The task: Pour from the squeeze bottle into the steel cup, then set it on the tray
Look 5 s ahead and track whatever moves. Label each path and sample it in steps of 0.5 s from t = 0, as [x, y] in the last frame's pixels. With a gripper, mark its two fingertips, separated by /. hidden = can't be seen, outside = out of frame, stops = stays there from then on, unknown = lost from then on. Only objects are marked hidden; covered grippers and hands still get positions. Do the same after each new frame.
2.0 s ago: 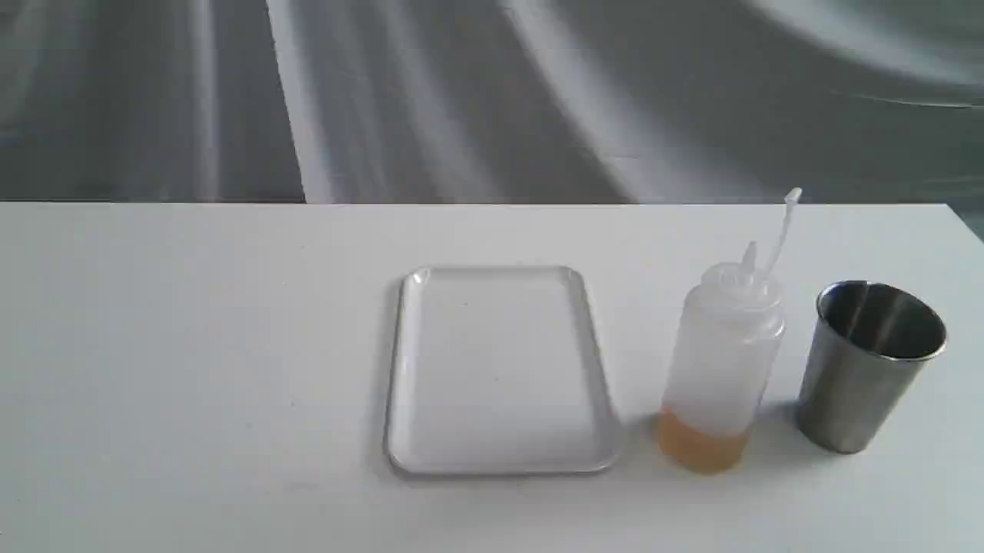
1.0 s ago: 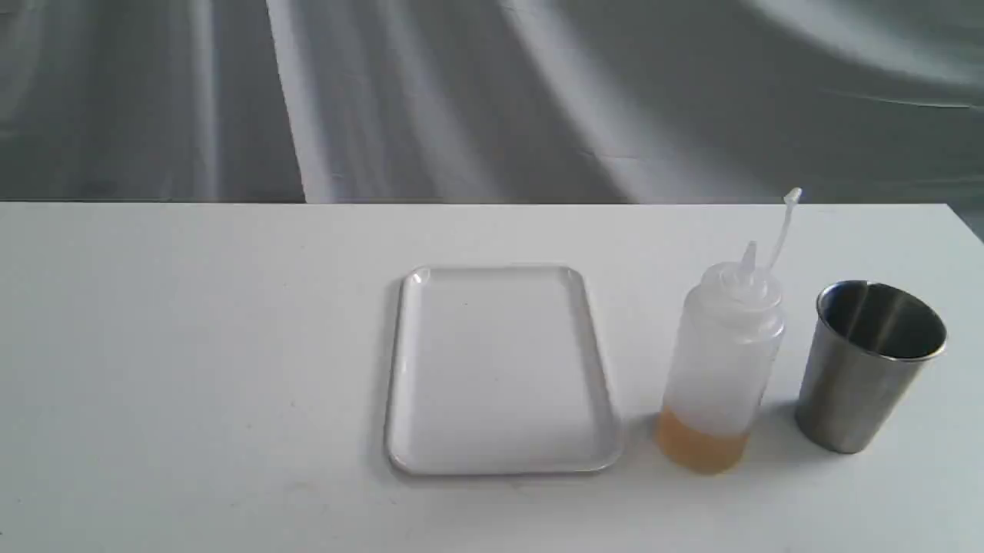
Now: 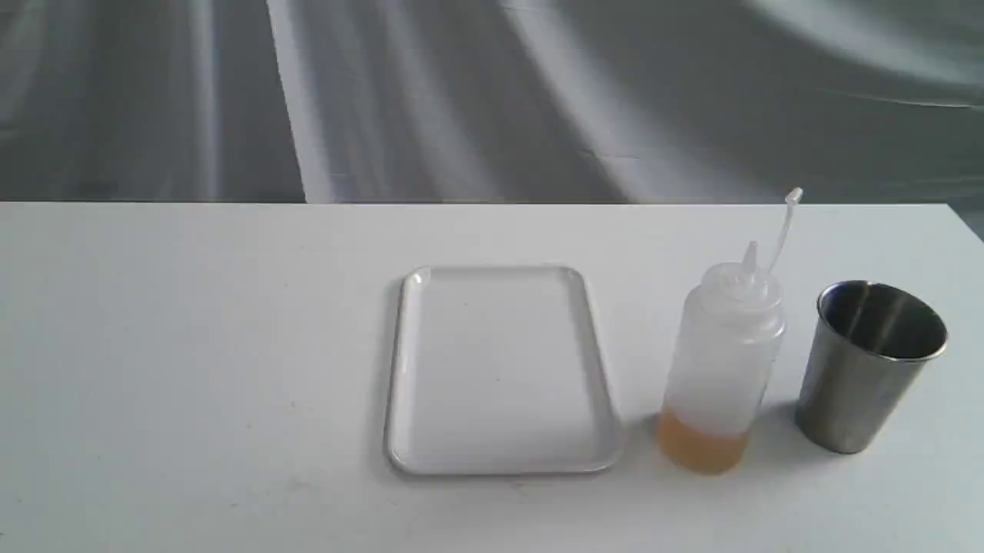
robot's right gripper: outside outside outside [839, 325]/[839, 325] [748, 425]/[748, 425] [733, 446]/[733, 446] [738, 476]/[749, 473] [689, 486]/[798, 461] [688, 465]/[798, 443] [687, 476]/[797, 458] [666, 440]/[772, 428]

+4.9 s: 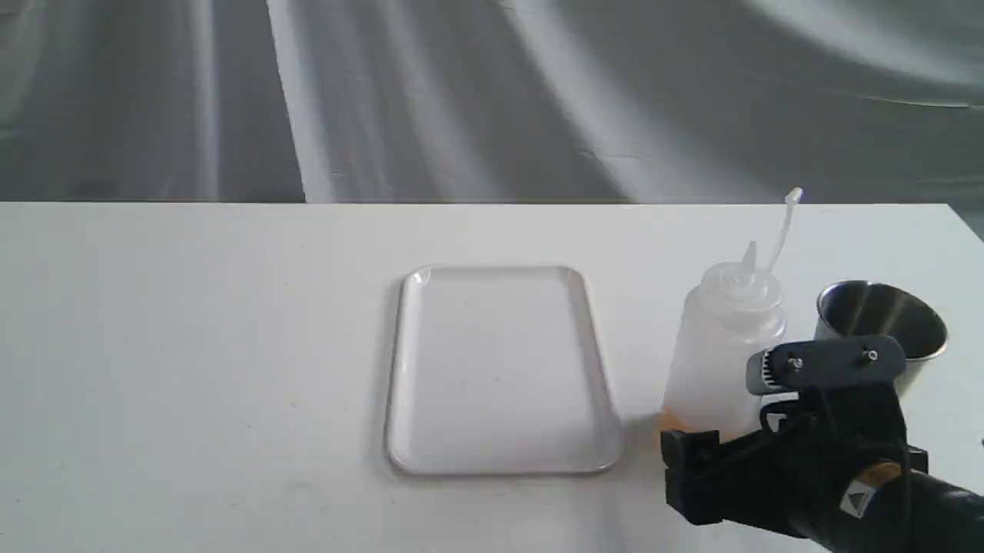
translucent squeeze bottle: [721, 363] [721, 363] [722, 352] [725, 321] [730, 278] [735, 235] [847, 152] hidden hidden hidden [976, 160]
robot's right gripper: [669, 446]/[776, 432] [674, 441]/[781, 435] [673, 375]/[774, 375] [658, 355]/[753, 356] [663, 354]/[742, 354] [668, 266]/[752, 265] [757, 191]/[857, 174] outside outside outside outside

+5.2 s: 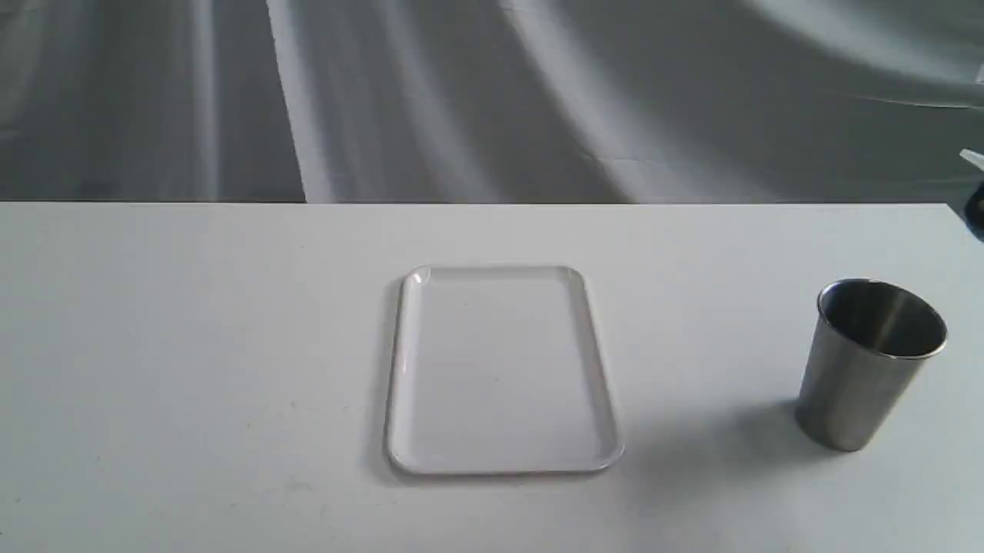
translucent squeeze bottle: [976, 160] [961, 204] [955, 229] [951, 241] [943, 275] [941, 279] [941, 273] [941, 273] [941, 293] [942, 298] [944, 303]

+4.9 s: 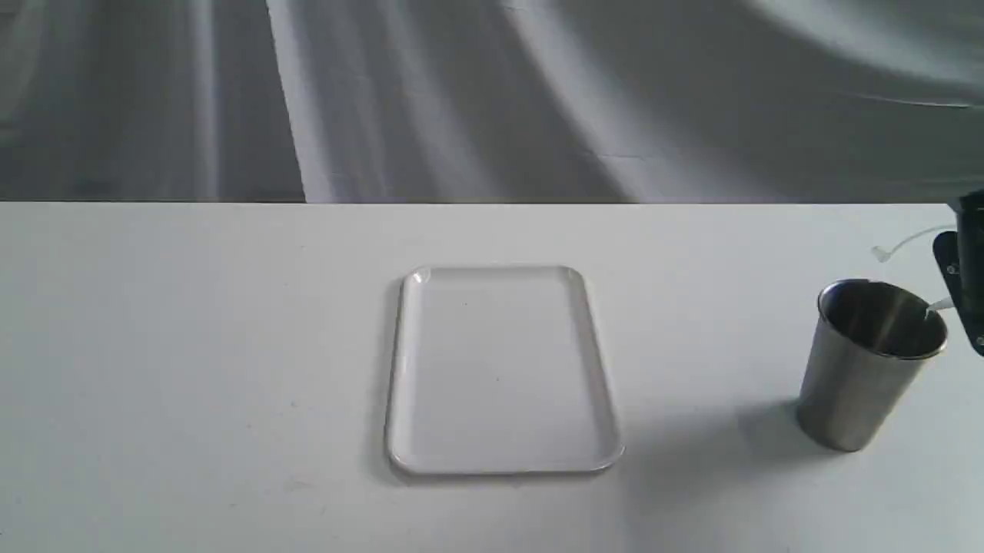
translucent squeeze bottle: [944, 303] [945, 304] [946, 304] [945, 303] [947, 276] [955, 206] [978, 154] hidden hidden [866, 8] [716, 31]

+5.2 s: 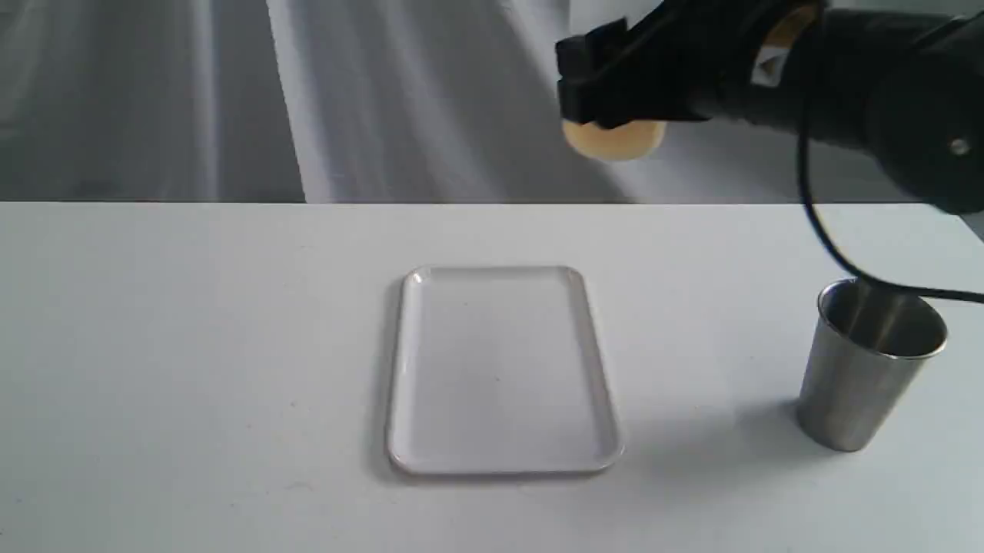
translucent squeeze bottle: [617, 46] [521, 178] [497, 237] [490, 271] [488, 280] [491, 286] [492, 303] stops
robot's right gripper: [566, 56]/[651, 26] [466, 225]/[536, 197] [452, 281]/[518, 254] [452, 310]/[515, 283] [449, 313]/[513, 286] [452, 318]/[516, 293] [455, 332]/[519, 306] [455, 332]/[519, 307] [444, 347]/[536, 311] [469, 313]/[570, 273] [580, 345]/[702, 310]

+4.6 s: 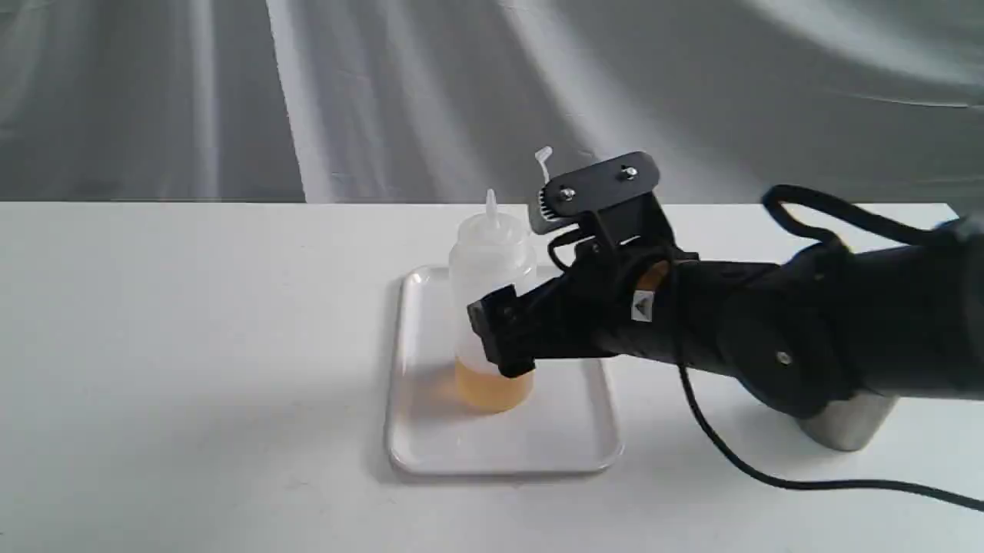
robot's right gripper: [480, 317]/[585, 275] [618, 373]/[732, 338] [797, 365]/[798, 365] [803, 375]/[803, 375] [929, 397]/[929, 397] outside outside outside outside stops

